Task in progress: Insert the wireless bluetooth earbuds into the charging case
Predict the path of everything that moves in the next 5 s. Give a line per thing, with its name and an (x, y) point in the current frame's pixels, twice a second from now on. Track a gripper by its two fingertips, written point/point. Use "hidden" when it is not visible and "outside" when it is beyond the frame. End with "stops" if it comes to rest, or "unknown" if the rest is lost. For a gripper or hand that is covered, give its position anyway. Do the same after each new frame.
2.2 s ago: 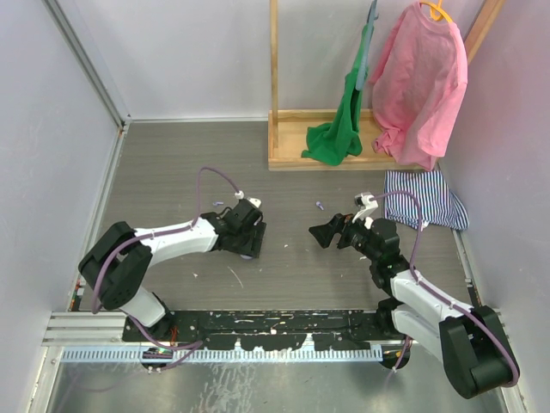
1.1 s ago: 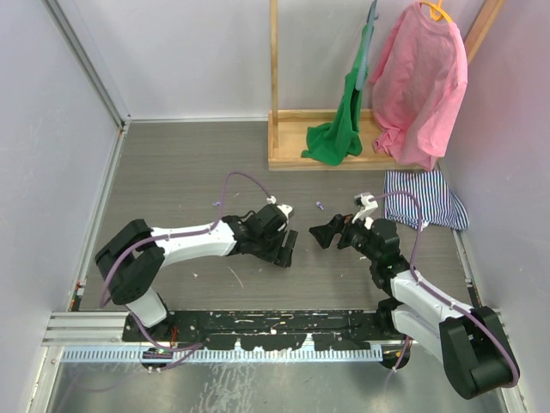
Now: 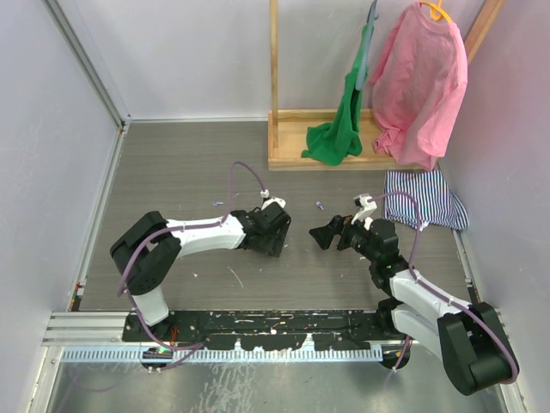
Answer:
purple charging case: hidden (265, 248) hidden hidden (278, 239) (279, 236) (280, 233) (280, 233) (287, 225) (286, 222) (278, 228)
robot's left gripper: (254, 243)/(275, 250) (259, 242)/(274, 246) (256, 243)/(269, 249) (258, 238)/(271, 246) (269, 232)/(280, 244) (279, 228)/(288, 242) (280, 225)/(289, 239) (278, 222)/(291, 242) (264, 208)/(275, 231) (273, 218)/(276, 239) (278, 227)/(279, 240)
robot's right gripper: (311, 231)/(330, 226) (310, 233)/(329, 228) (299, 236)/(316, 230) (283, 231)/(300, 221) (279, 230)/(295, 222) (280, 231)/(290, 224) (282, 235)/(289, 229) (283, 234)/(287, 231) (289, 226)/(293, 221) (288, 223)/(291, 217) (281, 229)/(283, 223)

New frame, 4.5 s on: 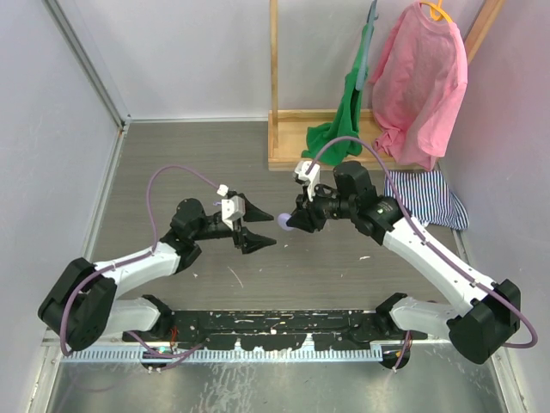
purple charging case: (286, 222) (278, 228) (277, 230) (277, 229) (273, 222) (269, 217) (265, 215) (261, 214) (262, 217) (266, 224) (266, 228)
robot's left gripper: (273, 219)/(276, 240) (279, 227)/(279, 240) (281, 230)/(280, 237) (280, 230)/(280, 236) (277, 224)/(277, 230) (271, 216)/(272, 223) (269, 216)/(270, 223) (264, 215)/(266, 222) (265, 216)/(266, 223) (268, 224)/(269, 231) (267, 228)/(269, 236)
robot's right gripper: (287, 223)/(290, 217) (281, 230)/(282, 223) (281, 232)/(282, 225) (281, 232)/(282, 224) (281, 234)/(286, 212) (272, 223)/(278, 200) (270, 219)/(277, 196) (267, 216)/(273, 192) (266, 212)/(272, 188) (266, 206)/(274, 182) (276, 198)/(292, 182)

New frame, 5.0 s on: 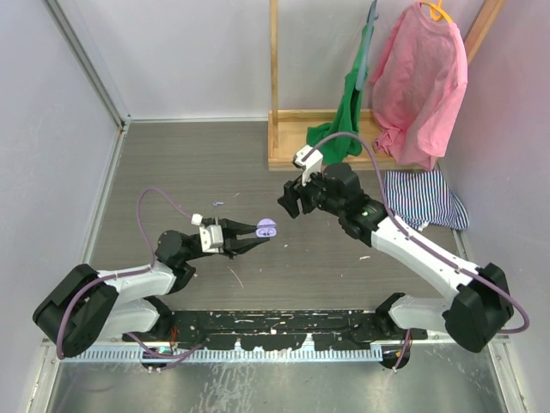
purple charging case: (266, 228) (267, 237) (270, 243) stops
purple earbud: hidden hidden (320, 206) (320, 206) (321, 207) (320, 226) (320, 241) hidden hidden (319, 244) (319, 244)
robot's left gripper: (267, 229)/(269, 236) (268, 236)/(269, 244) (270, 241)/(271, 248) stops
robot's right gripper: (280, 200)/(296, 187) (302, 203)/(317, 196) (311, 198)/(322, 194) (313, 201)/(321, 198) (316, 205)/(321, 204) (314, 220)/(319, 219) (315, 241)/(321, 239) (315, 246)/(326, 243) (312, 251)/(322, 248) (313, 238)/(324, 234) (317, 240)/(325, 238)

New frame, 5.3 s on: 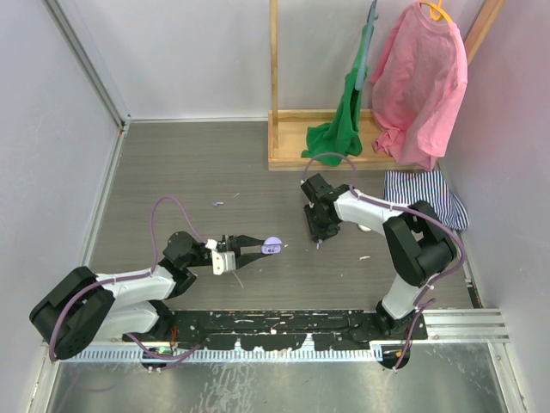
purple charging case: (272, 245) (272, 245) (272, 244) (272, 241) (272, 238) (269, 230) (267, 224) stops
purple earbud: (319, 244) (319, 244) (319, 244) hidden hidden hidden hidden (275, 220) (273, 221) (272, 220) (269, 223)
robot's left gripper: (272, 243)/(272, 251) (272, 244)/(272, 251) (272, 244)/(272, 251) (272, 243)/(272, 251) (271, 238)/(272, 245) (268, 227)/(270, 234) stops
robot's right gripper: (316, 241)/(324, 239) (316, 241)/(324, 239) (317, 241)/(323, 240) (315, 236)/(320, 235) (303, 216)/(308, 214) (291, 216)/(296, 213) (283, 218)/(288, 215) (279, 217)/(284, 214) (276, 217)/(281, 213) (274, 217)/(279, 213) (271, 220)/(275, 217)

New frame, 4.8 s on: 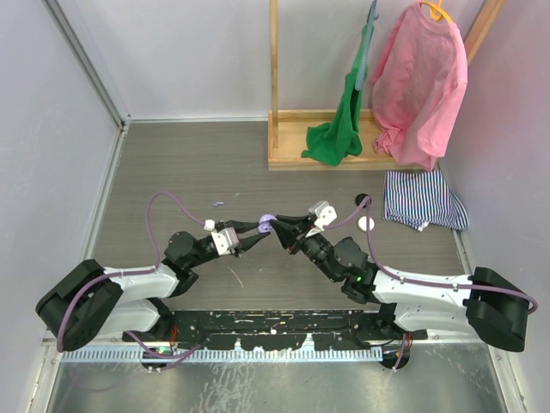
purple earbud: (269, 223) (268, 223) (268, 224) (270, 224) (271, 223) (272, 221) (273, 221) (271, 223) (273, 232) stops
robot's left gripper: (267, 224)/(269, 230) (266, 223)/(269, 230) (267, 223)/(269, 230) (266, 223)/(269, 230) (267, 222)/(269, 228) (267, 218)/(270, 225) (270, 221)/(272, 227) (268, 221)/(271, 228) (271, 231)/(272, 238) stops
robot's right gripper: (271, 219)/(276, 216) (270, 221)/(275, 217) (269, 221)/(274, 217) (266, 227)/(274, 221) (271, 230)/(288, 215) (256, 234)/(275, 213) (282, 218)/(294, 200) (283, 243)/(290, 224) (283, 242)/(286, 224) (280, 242)/(281, 227) (278, 244)/(278, 232)

